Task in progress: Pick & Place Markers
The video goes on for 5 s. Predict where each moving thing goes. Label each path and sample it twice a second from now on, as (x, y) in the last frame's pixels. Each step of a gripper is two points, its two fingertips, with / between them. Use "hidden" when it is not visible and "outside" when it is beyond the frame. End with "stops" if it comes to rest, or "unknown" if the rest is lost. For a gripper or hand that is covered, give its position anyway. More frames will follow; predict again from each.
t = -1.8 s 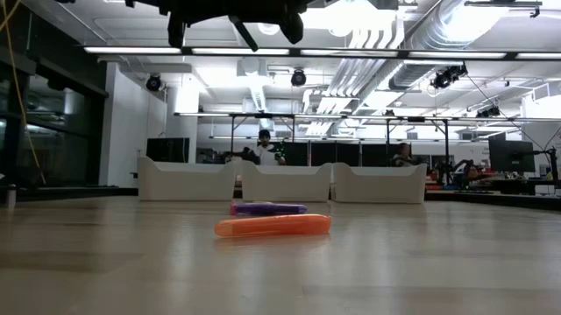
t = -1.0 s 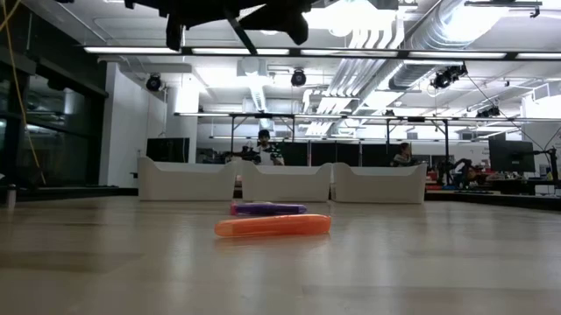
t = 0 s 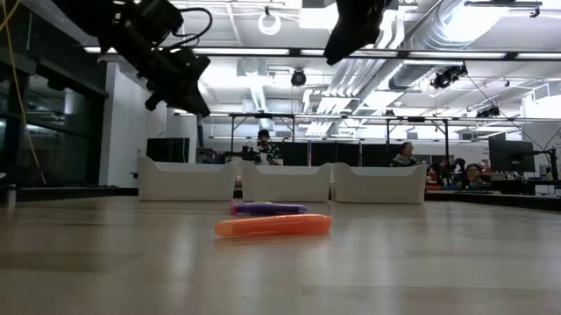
green marker: (199, 128) (183, 147) (175, 160) (178, 162) hidden hidden hidden hidden hidden hidden hidden
robot's left gripper: (207, 116)/(208, 115) (193, 143)/(194, 143) (184, 168)/(185, 168) (181, 168)/(181, 169) (177, 157)/(177, 158) (174, 108)/(176, 107) (130, 78)/(133, 74) (120, 83)/(119, 75) (107, 80)/(104, 70) stops
robot's right gripper: (325, 54)/(328, 62) (331, 60)/(334, 66) (332, 61)/(335, 67) (332, 61)/(336, 67) (332, 61)/(336, 67) (332, 57)/(335, 66) (333, 30)/(328, 44) (303, 53)/(296, 74) (300, 111)/(286, 131) (279, 184)/(266, 190) (279, 205)/(263, 201)

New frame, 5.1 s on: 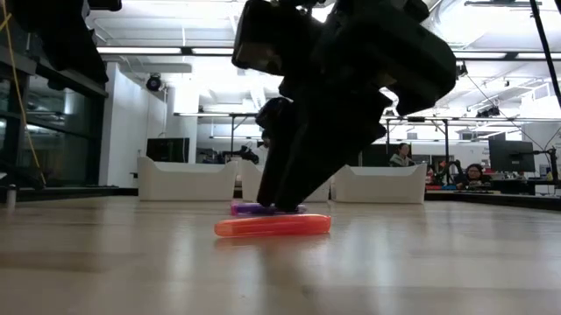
orange marker: (273, 226) (273, 226) (288, 226) (305, 212) (310, 169) (303, 125) (290, 121) (288, 159) hidden hidden hidden
robot's left gripper: (109, 80)/(106, 69) (108, 80)/(106, 69) (108, 80)/(106, 69) (108, 80)/(106, 69) (111, 79)/(110, 69) (115, 79)/(114, 69) (123, 74)/(125, 63) (134, 73)/(138, 61) (137, 89)/(142, 78) (145, 81)/(149, 69) (144, 65)/(144, 51)
robot's right gripper: (275, 202)/(260, 198) (296, 253)/(278, 243) (333, 267)/(326, 263) (329, 255)/(326, 253) (320, 162)/(319, 162) (306, 123)/(306, 123) (291, 117)/(291, 117) (288, 157)/(288, 156) (298, 173)/(298, 173) (298, 172)/(299, 172) (299, 132)/(301, 133)

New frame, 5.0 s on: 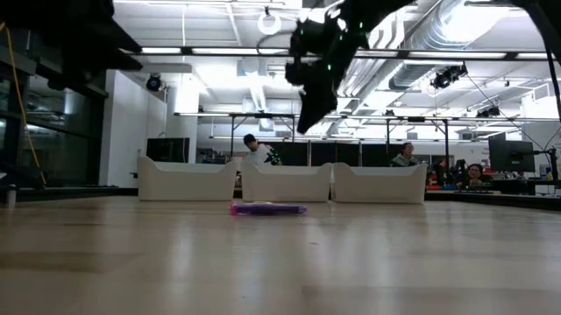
robot's left gripper: (144, 65)/(144, 51) (129, 70)/(123, 58) (143, 87)/(142, 86) (144, 90)/(144, 89) (144, 90)/(144, 90) (145, 87)/(145, 87) stops
robot's right gripper: (299, 132)/(301, 133) (271, 79)/(275, 88) (262, 104)/(265, 112) (285, 149)/(279, 150) (300, 187)/(291, 185) (290, 203)/(281, 200) (285, 207)/(277, 205) (288, 230)/(278, 226) (298, 236)/(295, 235) (298, 237)/(297, 237) (290, 223)/(290, 223)

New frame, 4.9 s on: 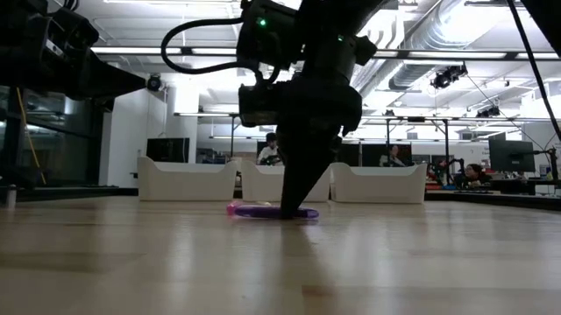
purple marker: (276, 212) (266, 165) (272, 139) (293, 151) (295, 166) (295, 171) hidden hidden hidden hidden hidden
robot's right gripper: (295, 232)/(295, 232) (277, 169)/(278, 169) (280, 139)/(280, 139) (297, 147)/(296, 147) (299, 169)/(299, 169) (297, 172)/(296, 171) (294, 165)/(295, 164) (278, 138)/(291, 142) (271, 134)/(288, 138) (258, 156)/(278, 159) (254, 198)/(277, 199)

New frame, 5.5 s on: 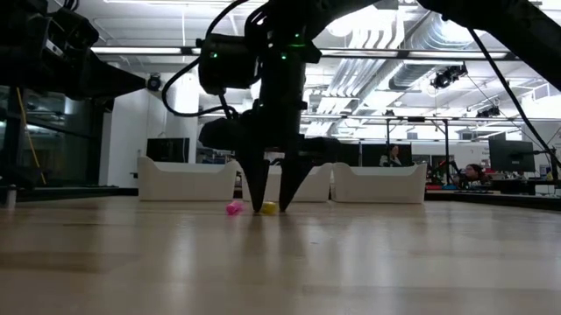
yellow marker: (266, 207) (265, 207) (269, 207) (277, 197) (284, 184) (287, 161) (286, 151) (283, 145) (284, 160) (288, 165) hidden
robot's right gripper: (268, 212)/(290, 210) (268, 213)/(288, 211) (286, 234)/(294, 233) (289, 230)/(291, 229) (288, 181)/(290, 181) (290, 160)/(291, 160) (283, 143)/(284, 143) (287, 140)/(288, 140) (287, 159)/(287, 159) (292, 165)/(293, 165) (297, 167)/(300, 165)

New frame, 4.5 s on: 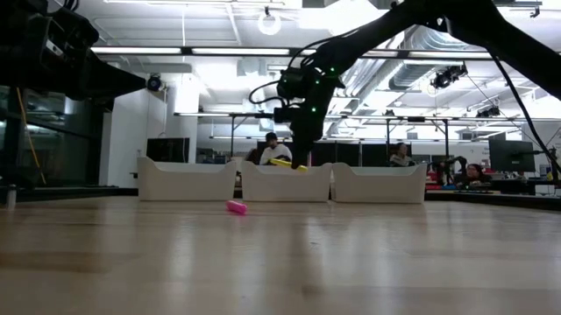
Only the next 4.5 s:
robot's right gripper: (292, 165)/(293, 165) (297, 167)/(300, 165) (294, 140)/(301, 140) (264, 107)/(276, 115) (243, 98)/(263, 104) (232, 135)/(256, 142) (219, 156)/(244, 162) (210, 173)/(238, 175) (214, 206)/(244, 210) (233, 222)/(262, 222)

